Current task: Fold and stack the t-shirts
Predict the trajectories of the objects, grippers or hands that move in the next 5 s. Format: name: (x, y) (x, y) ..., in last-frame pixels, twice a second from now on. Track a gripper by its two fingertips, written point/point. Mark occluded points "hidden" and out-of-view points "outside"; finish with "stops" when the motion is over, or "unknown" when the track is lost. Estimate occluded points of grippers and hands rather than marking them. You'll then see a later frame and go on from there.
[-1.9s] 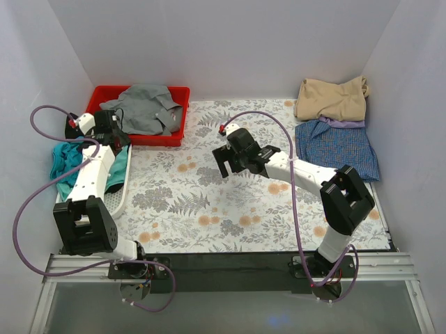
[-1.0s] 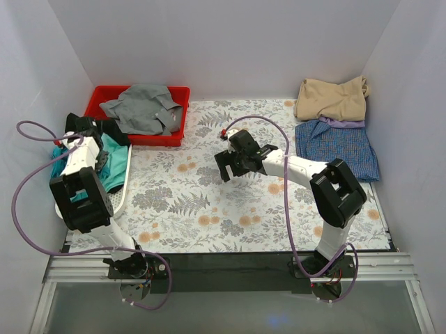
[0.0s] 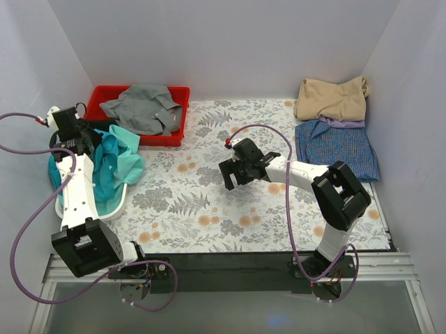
teal t-shirt: (85, 164) (108, 159) (206, 159) (272, 191) (275, 191) stops
robot's left gripper: (96, 140)/(97, 138) (123, 104)/(124, 103) (257, 122)/(257, 122) (260, 145)/(261, 145) (265, 136)/(266, 136) (279, 135)/(280, 135) (279, 140)/(280, 140) (225, 132)/(237, 129) (227, 154)/(239, 152) (231, 162)/(242, 160) (244, 159)/(255, 159)
robot's right gripper: (227, 186)/(244, 178) (229, 184)/(248, 177) (262, 164)/(285, 163) (281, 167)/(307, 169) (265, 175)/(289, 168) (253, 175)/(274, 164) (279, 168)/(279, 168) (306, 154)/(306, 154) (313, 155)/(313, 155) (309, 157)/(309, 157) (307, 158)/(307, 158)

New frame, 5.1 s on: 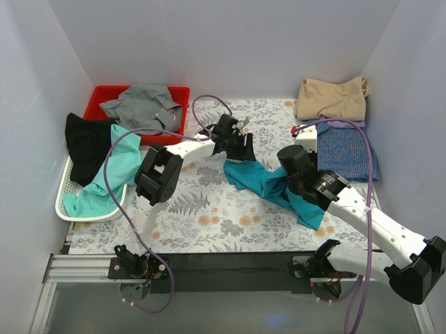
teal t-shirt: (276, 189) (276, 189) (269, 179) (253, 158) (240, 188) (235, 201) (238, 197) (238, 196) (238, 196) (238, 196) (246, 187)
robot's left gripper: (245, 160)/(256, 161) (255, 163)/(256, 163) (244, 132)/(245, 132) (162, 126)/(164, 126) (131, 147)/(132, 148) (181, 161)/(183, 161) (170, 153)/(171, 153) (176, 148)/(178, 148) (178, 148)/(179, 148) (178, 150)/(179, 150) (169, 142)/(171, 142)
robot's right gripper: (307, 158)/(307, 158) (307, 158)/(307, 158) (311, 157)/(311, 157) (340, 151)/(340, 151) (361, 146)/(361, 146) (293, 164)/(293, 164) (293, 150)/(316, 149) (277, 148)/(297, 147) (272, 177)/(288, 175) (277, 178)/(277, 178) (297, 146)/(297, 146)

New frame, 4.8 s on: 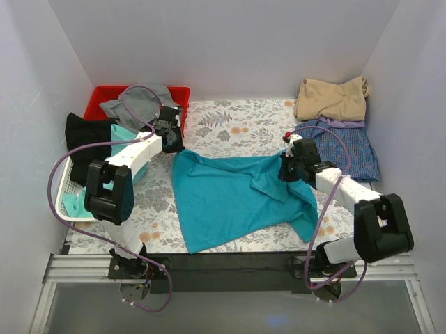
teal t-shirt: (238, 196) (255, 176) (259, 176) (243, 217) (242, 221) (245, 195) (244, 188) (243, 184) stops
robot's left gripper: (178, 150)/(179, 150) (150, 117)/(152, 117) (112, 131)/(115, 131) (120, 141)/(122, 142) (170, 146)/(172, 146) (180, 143)/(181, 143) (197, 114)/(199, 114) (202, 123)/(206, 123) (198, 106)/(214, 104) (203, 116)/(218, 114) (211, 118)/(212, 118)
robot's right gripper: (279, 175)/(279, 175) (321, 132)/(321, 132) (373, 153)/(373, 153) (359, 151)/(359, 151) (306, 150)/(306, 150) (301, 135)/(301, 135) (301, 128)/(301, 128) (303, 127)/(303, 127) (301, 131)/(301, 131) stops

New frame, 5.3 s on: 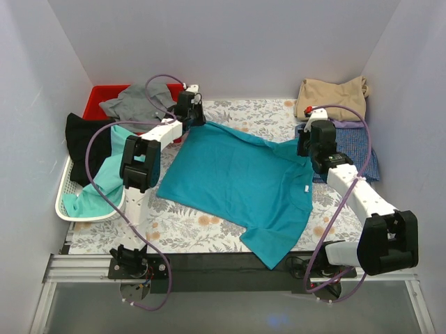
teal t-shirt: (242, 186) (241, 189) (241, 189) (241, 194) (241, 194) (241, 194) (241, 194) (241, 195) (240, 198) stops
robot's left gripper: (204, 119)/(205, 119) (196, 122)/(198, 122) (193, 126)/(195, 126) (188, 137)/(191, 136) (187, 135)/(205, 133) (211, 126)/(226, 125) (212, 138)/(228, 137) (209, 138)/(226, 136) (195, 150)/(214, 147) (194, 137)/(213, 135) (188, 153)/(208, 150)
robot's right gripper: (301, 143)/(301, 143) (296, 164)/(296, 164) (297, 154)/(297, 154) (302, 184)/(302, 184) (307, 175)/(321, 178) (296, 170)/(308, 172) (309, 189)/(319, 191) (312, 170)/(326, 173) (306, 168)/(319, 170) (299, 171)/(312, 173) (297, 171)/(309, 173)

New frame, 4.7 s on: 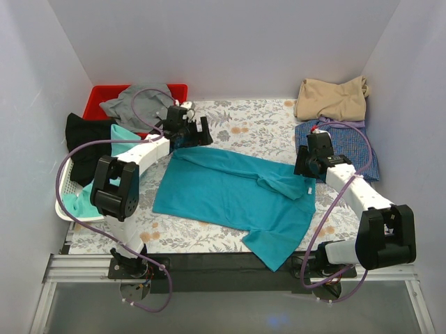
teal t-shirt: (240, 198) (239, 199) (238, 200) (237, 200) (237, 199) (239, 197) (243, 184) stops
robot's left gripper: (192, 143)/(212, 140) (186, 155)/(206, 152) (181, 166)/(202, 163) (186, 136)/(207, 133) (198, 155)/(217, 153) (192, 156)/(212, 154) (192, 149)/(212, 146) (195, 147)/(215, 145) (202, 142)/(222, 140) (200, 145)/(221, 144) (199, 145)/(220, 143)
robot's right gripper: (298, 171)/(311, 173) (296, 172)/(309, 174) (296, 176)/(309, 178) (299, 174)/(312, 176) (302, 175)/(302, 175) (307, 158)/(307, 158) (298, 141)/(304, 142) (291, 135)/(299, 134) (262, 171)/(267, 167) (266, 174)/(271, 170) (267, 169)/(272, 166)

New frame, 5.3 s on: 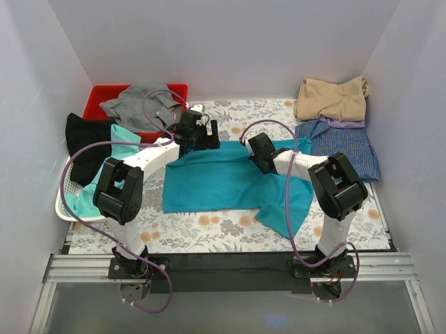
robot's left gripper: (199, 145)/(220, 143) (199, 145)/(220, 143) (200, 146)/(221, 144) (201, 148)/(222, 147) (196, 149)/(217, 148) (195, 154)/(215, 152) (193, 154)/(213, 151) stops
robot's right gripper: (269, 165)/(269, 165) (271, 159)/(271, 159) (273, 163)/(273, 163) (271, 154)/(271, 154) (271, 164)/(278, 159) (273, 182)/(281, 178) (276, 182)/(282, 180) (273, 178)/(280, 176) (283, 172)/(283, 172) (291, 178)/(294, 177) (271, 168)/(275, 166)

